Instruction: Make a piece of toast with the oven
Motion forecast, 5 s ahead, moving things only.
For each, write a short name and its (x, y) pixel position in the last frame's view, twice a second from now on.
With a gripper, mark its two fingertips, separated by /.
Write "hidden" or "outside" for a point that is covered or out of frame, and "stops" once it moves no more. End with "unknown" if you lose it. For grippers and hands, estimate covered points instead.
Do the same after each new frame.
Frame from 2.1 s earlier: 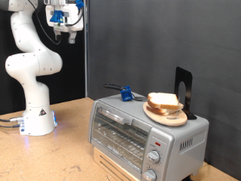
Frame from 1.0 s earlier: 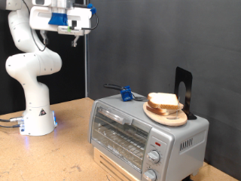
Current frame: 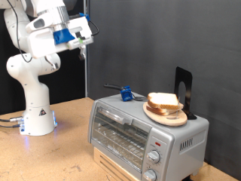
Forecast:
glass oven door: (119, 137) (119, 137) (119, 137) (119, 137) (119, 137) (119, 137) (114, 140) (107, 147) (102, 153) (100, 159) (94, 171)
gripper: (58, 69)/(81, 61) (77, 85)/(99, 76) (84, 88)/(105, 78) (82, 97)/(102, 87) (85, 110)/(104, 100) (85, 118)/(104, 109) (74, 122)/(95, 114) (59, 135)/(82, 127) (53, 145)/(77, 136) (49, 148)/(74, 140) (41, 157)/(67, 150)

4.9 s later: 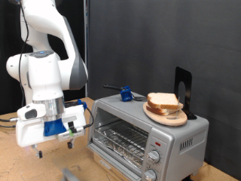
gripper: (42, 155)/(69, 148) (31, 163)/(57, 156) (35, 161)/(60, 150) (62, 132)/(79, 114) (72, 106)/(91, 91) (80, 98)/(97, 81) (100, 80)/(106, 68) (107, 76)/(111, 65) (117, 68)/(119, 61) (116, 69)/(118, 64) (117, 72)/(119, 67)

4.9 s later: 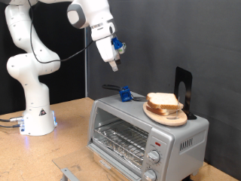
gripper: (116, 70)/(119, 65) (119, 82)/(121, 76) (122, 91)/(122, 85) (122, 96)/(122, 90) (123, 98)/(122, 92) (124, 97)/(123, 91) (125, 100)/(124, 93) (126, 98)/(125, 94) (126, 98)/(125, 94) (126, 98)/(125, 94) (127, 99)/(125, 92)

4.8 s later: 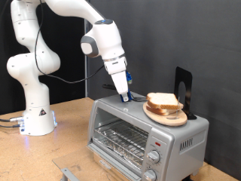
fork with black handle and blue grip block: (127, 94) (127, 94) (127, 94) (126, 93) (125, 90) (123, 86) (112, 89) (102, 91) (98, 90) (100, 89) (106, 91)
gripper: (126, 99)/(124, 93) (127, 99)/(125, 92) (126, 99)/(124, 92) (125, 97)/(125, 94) (125, 94)/(125, 90) (123, 90)/(124, 86) (108, 94)/(111, 90) (98, 96)/(102, 92) (94, 94)/(97, 90) (97, 93)/(99, 91) (104, 96)/(106, 92)

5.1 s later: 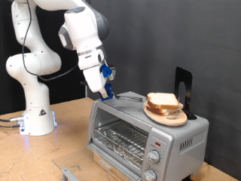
fork with black handle and blue grip block: (108, 92) (111, 91) (113, 90) (114, 89) (116, 90) (120, 95) (125, 99) (131, 99) (134, 98) (136, 99) (138, 101)
gripper: (105, 96)/(107, 92) (110, 96)/(111, 92) (112, 94)/(113, 90) (111, 93)/(113, 89) (114, 95)/(115, 91) (118, 100)/(120, 96) (123, 103)/(124, 99) (129, 104)/(130, 100) (133, 102)/(134, 98) (134, 103)/(135, 99) (136, 105)/(137, 100)

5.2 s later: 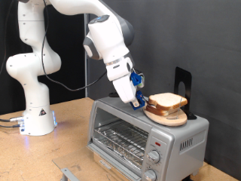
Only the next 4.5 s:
fork with black handle and blue grip block: (138, 101) (134, 97) (127, 90) (119, 90) (103, 95) (83, 97) (71, 101) (64, 110) (61, 122) (58, 133)
slice of white bread: (168, 101) (162, 98) (154, 90) (145, 91) (129, 95) (107, 98) (96, 102) (89, 113) (86, 126) (84, 138)
gripper: (137, 105)/(137, 100) (133, 101)/(133, 96) (126, 93)/(126, 89) (120, 94)/(121, 89) (101, 100)/(103, 96) (79, 102)/(82, 97) (70, 104)/(74, 99) (60, 116)/(64, 110) (51, 135)/(57, 129) (54, 141)/(59, 135)

